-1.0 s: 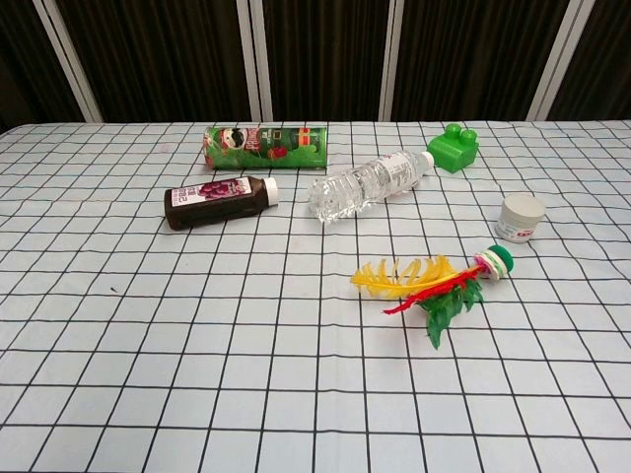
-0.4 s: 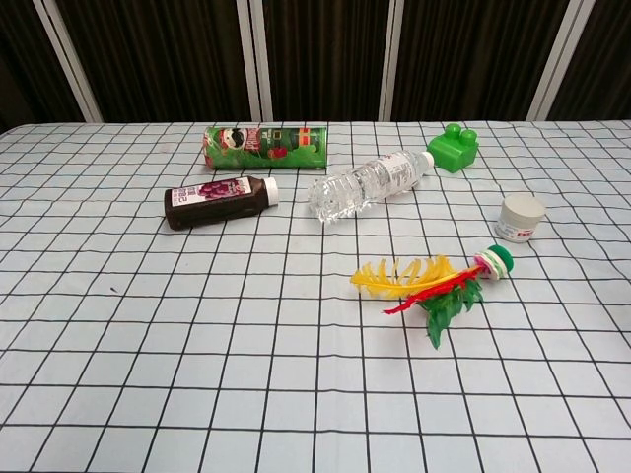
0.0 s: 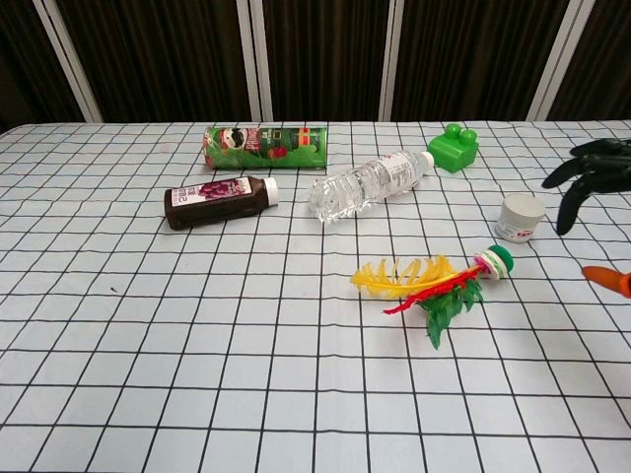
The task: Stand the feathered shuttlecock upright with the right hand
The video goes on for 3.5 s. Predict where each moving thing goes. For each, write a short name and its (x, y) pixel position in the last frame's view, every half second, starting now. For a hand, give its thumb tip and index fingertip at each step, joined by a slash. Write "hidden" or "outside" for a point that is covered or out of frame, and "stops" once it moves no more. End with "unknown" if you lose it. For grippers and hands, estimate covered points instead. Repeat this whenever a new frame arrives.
colorful feathered shuttlecock: (442, 286) (442, 286) (442, 286) (442, 286) (440, 284) (441, 282) (488, 228) (529, 207)
five-fingered robot hand: (584, 272)/(561, 233) (462, 306)/(449, 273) (425, 324)/(417, 298) (405, 320)/(398, 294) (394, 305)/(391, 300) (403, 275)/(401, 270) (507, 174)/(501, 165) (595, 140)/(583, 128)

